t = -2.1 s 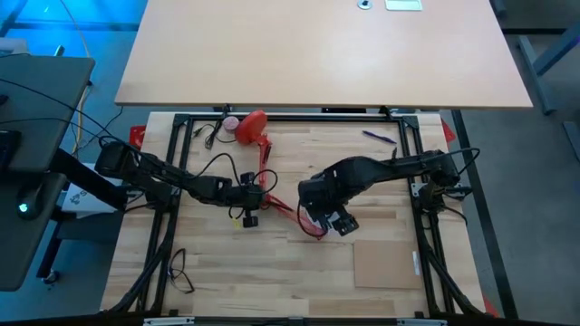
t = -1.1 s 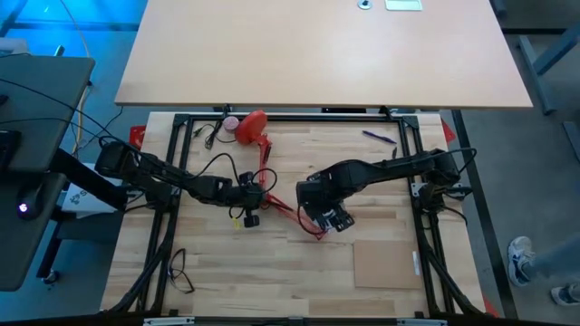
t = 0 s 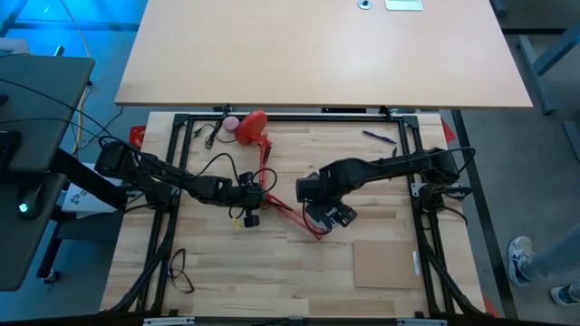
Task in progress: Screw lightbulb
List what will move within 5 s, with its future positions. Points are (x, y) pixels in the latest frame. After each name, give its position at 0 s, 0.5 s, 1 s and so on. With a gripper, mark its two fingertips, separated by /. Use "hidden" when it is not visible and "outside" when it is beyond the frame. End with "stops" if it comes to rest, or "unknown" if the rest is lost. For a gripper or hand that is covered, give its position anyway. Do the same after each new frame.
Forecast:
robot's right gripper: (331, 215)/(317, 200) (330, 216)/(315, 201) (330, 215)/(318, 203) (326, 217)/(319, 202) (320, 221)/(319, 205) (318, 220)/(320, 205) (316, 223)/(322, 208) (315, 221)/(327, 212) (313, 221)/(328, 218) stops

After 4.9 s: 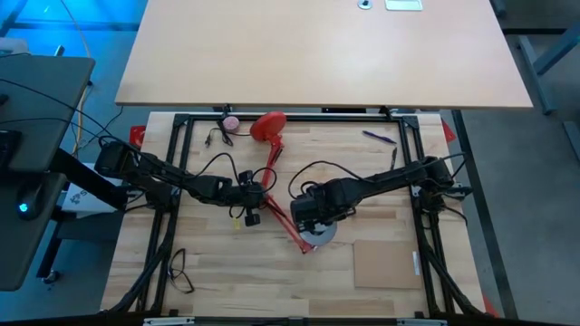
robot's left gripper: (266, 199)/(266, 199) (266, 198)/(266, 198) (265, 198)/(265, 198) (266, 195)/(266, 195) (258, 174)/(258, 174) (262, 183)/(262, 184) (273, 190)/(271, 200) (277, 205)/(272, 213) (296, 215)/(290, 223) (294, 219)/(288, 227) (289, 222)/(282, 229)
robot's right gripper: (310, 224)/(326, 218) (310, 223)/(326, 217) (306, 225)/(328, 214) (307, 219)/(322, 199) (298, 224)/(309, 200) (316, 206)/(324, 179) (321, 199)/(333, 174) (327, 218)/(334, 189) (328, 223)/(336, 194) (328, 224)/(336, 195) (327, 219)/(335, 189)

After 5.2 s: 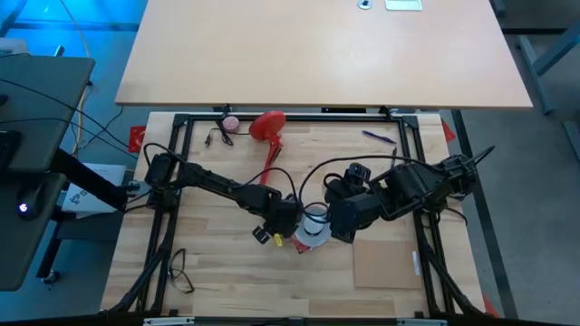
red desk lamp: (285, 187) (283, 185) (272, 177) (281, 171) (285, 170) (285, 170) (285, 170) (290, 157) (290, 157) (293, 152) (296, 148)
white lightbulb: (314, 225) (315, 223) (310, 200) (333, 184) (340, 181) (340, 181) (340, 181) (343, 165) (343, 165) (347, 151) (350, 136)
small round pink container: (231, 123) (231, 123) hidden (218, 125) stops
robot's left gripper: (286, 222)/(279, 229) (290, 225)/(286, 230) (285, 214)/(282, 219) (283, 179)/(283, 179) (284, 170)/(284, 174) (268, 168)/(263, 180) (261, 161)/(255, 171) (265, 151)/(258, 161) (271, 148)/(264, 157) (269, 147)/(261, 155) (267, 150)/(264, 153)
robot's right gripper: (326, 217)/(335, 188) (324, 212)/(335, 183) (330, 182)/(345, 153) (349, 139)/(367, 111) (349, 141)/(367, 113) (347, 146)/(365, 118) (344, 149)/(362, 121) (343, 150)/(360, 122) (343, 150)/(360, 122) (339, 145)/(358, 119) (331, 150)/(350, 124)

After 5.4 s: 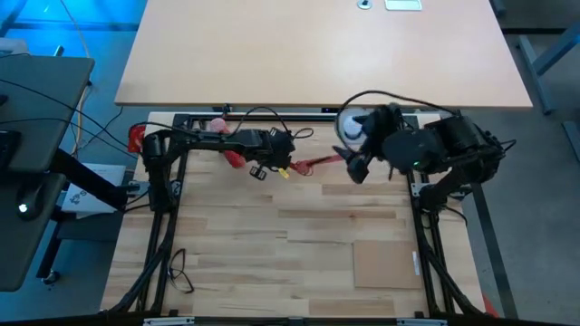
red desk lamp: (298, 145) (299, 134) (300, 123) (298, 155) (296, 187) (296, 192) (297, 189) (297, 188) (293, 185) (284, 188) (281, 188)
white lightbulb: (353, 125) (319, 101) (285, 77) (278, 132) (271, 186) (269, 195) (269, 191) (269, 190) (266, 185) (255, 185) (252, 183)
robot's left gripper: (274, 152)/(272, 156) (286, 142)/(286, 146) (298, 162)/(298, 166) (299, 182)/(301, 188) (301, 192)/(304, 203) (296, 189)/(299, 201) (297, 189)/(299, 201) (299, 188)/(302, 203) (284, 175)/(289, 195) (259, 174)/(265, 194) (245, 167)/(251, 188)
robot's right gripper: (334, 146)/(353, 119) (359, 113)/(379, 86) (363, 112)/(382, 84) (363, 108)/(382, 83) (358, 111)/(376, 87) (358, 113)/(376, 86) (358, 113)/(376, 86) (358, 112)/(376, 86) (357, 114)/(376, 86) stops

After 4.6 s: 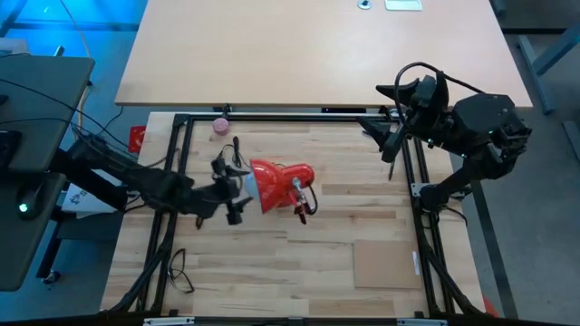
red desk lamp: (282, 189) (281, 187) (281, 187) (281, 187) (281, 186) (280, 183) (280, 180) (278, 163) (272, 156) (277, 160) (279, 172)
white lightbulb: (253, 185) (252, 183) (252, 183) (252, 183) (252, 181) (251, 179) (251, 177) (250, 140) (270, 124) (296, 118) (315, 136)
robot's left gripper: (252, 173)/(258, 193) (241, 167)/(247, 187) (221, 158)/(229, 178) (227, 171)/(231, 191) (272, 192)/(275, 212) (294, 186)/(296, 204) (301, 192)/(301, 197) (297, 192)/(297, 197) (264, 187)/(264, 191) (263, 186)/(263, 191) (268, 194)/(267, 198)
robot's right gripper: (357, 117)/(376, 88) (357, 117)/(376, 89) (364, 113)/(383, 85) (364, 113)/(383, 85) (364, 113)/(383, 86) (364, 112)/(383, 87) (364, 113)/(382, 87) (364, 114)/(382, 88) (363, 120)/(381, 94) (354, 172)/(371, 153) (348, 188)/(363, 173)

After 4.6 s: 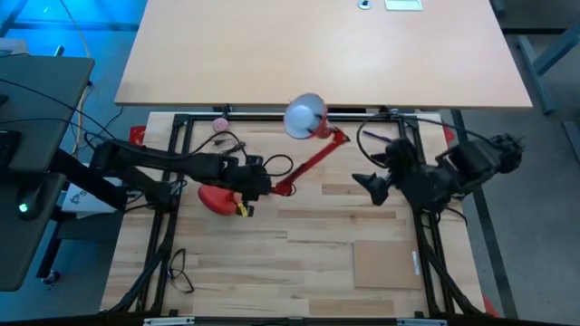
red desk lamp: (278, 160) (279, 173) (280, 187) stops
white lightbulb: (300, 118) (318, 139) (335, 161) (336, 162) stops
robot's left gripper: (264, 187)/(264, 191) (268, 196)/(267, 200) (267, 202)/(265, 209) (274, 191)/(270, 206) (277, 160)/(281, 174) (275, 132)/(280, 145) (280, 126)/(284, 133) (278, 121)/(284, 127) stops
robot's right gripper: (353, 175)/(370, 157) (347, 188)/(362, 173) (348, 188)/(362, 172) (350, 190)/(364, 171) (350, 172)/(362, 149) (343, 159)/(345, 134) (341, 165)/(339, 141) (340, 174)/(339, 152) (338, 173)/(337, 152) stops

